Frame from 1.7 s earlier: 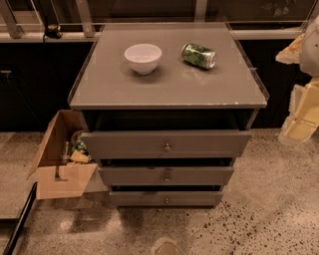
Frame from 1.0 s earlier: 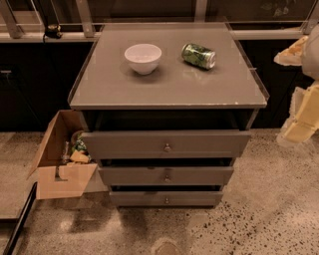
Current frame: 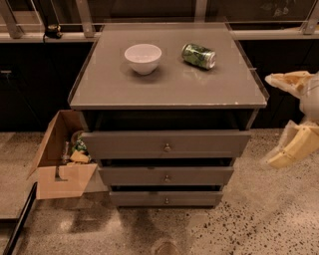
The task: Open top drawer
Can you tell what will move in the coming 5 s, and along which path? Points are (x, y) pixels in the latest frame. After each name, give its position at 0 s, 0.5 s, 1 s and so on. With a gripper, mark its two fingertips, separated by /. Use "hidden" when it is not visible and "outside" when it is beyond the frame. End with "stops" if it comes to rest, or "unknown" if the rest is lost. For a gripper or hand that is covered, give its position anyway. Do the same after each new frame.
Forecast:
robot gripper with yellow fingers: (266, 79)/(262, 163) (262, 87)/(255, 169) (258, 95)/(248, 175) (247, 105)/(231, 178) (238, 116)/(225, 167) (231, 128)/(225, 153) (228, 137)/(228, 141) (223, 138)/(223, 142) (214, 140)/(213, 144) (206, 141)/(206, 145) (202, 141)/(201, 145)

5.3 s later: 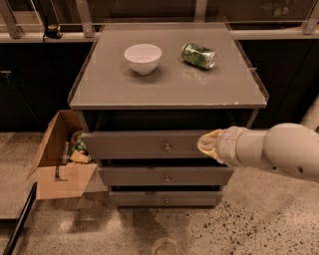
robot gripper with yellow fingers: (198, 141)/(198, 145) (200, 138)/(199, 143) (198, 136)/(197, 140) (197, 133)/(196, 137) (197, 129)/(196, 133) (200, 121)/(199, 125) (200, 117)/(199, 121) (198, 116)/(197, 120) (197, 117)/(196, 121) (197, 118)/(196, 122) (196, 120)/(195, 124)

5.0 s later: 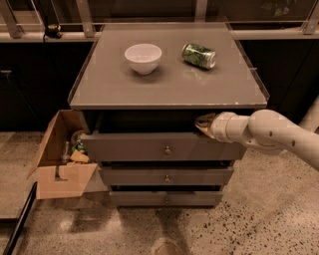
grey top drawer: (166, 135) (167, 137) (167, 139) (167, 140) (167, 141) (167, 143) stops
robot gripper with yellow fingers: (196, 120)/(195, 124) (197, 123)/(196, 126) (197, 126)/(197, 129) (197, 127)/(197, 131) (198, 130)/(197, 134) (198, 133)/(197, 137) (198, 134)/(197, 138) (197, 134)/(197, 138) (196, 134)/(195, 138) stops

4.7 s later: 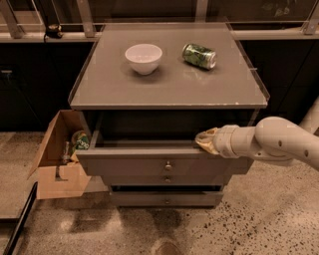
grey top drawer: (167, 144) (167, 146) (167, 146) (167, 146) (167, 146) (167, 147) (168, 148) (168, 150) (168, 152) stops
robot gripper with yellow fingers: (196, 136)/(195, 139) (196, 137)/(195, 141) (194, 139)/(193, 143) (191, 141)/(190, 144) (187, 142)/(186, 146) (187, 143)/(186, 147) (186, 144)/(186, 148) (188, 148)/(187, 152) (188, 150)/(187, 154) stops

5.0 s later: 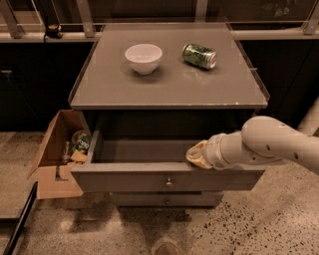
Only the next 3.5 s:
grey top drawer: (168, 154) (168, 155) (168, 157) (168, 162) (168, 165) stops
robot gripper with yellow fingers: (187, 152)/(186, 156) (187, 154)/(186, 158) (186, 156)/(185, 160) (187, 163)/(186, 167) (188, 167)/(187, 171) (187, 165)/(186, 169) (182, 157)/(181, 161) (181, 142)/(176, 166)

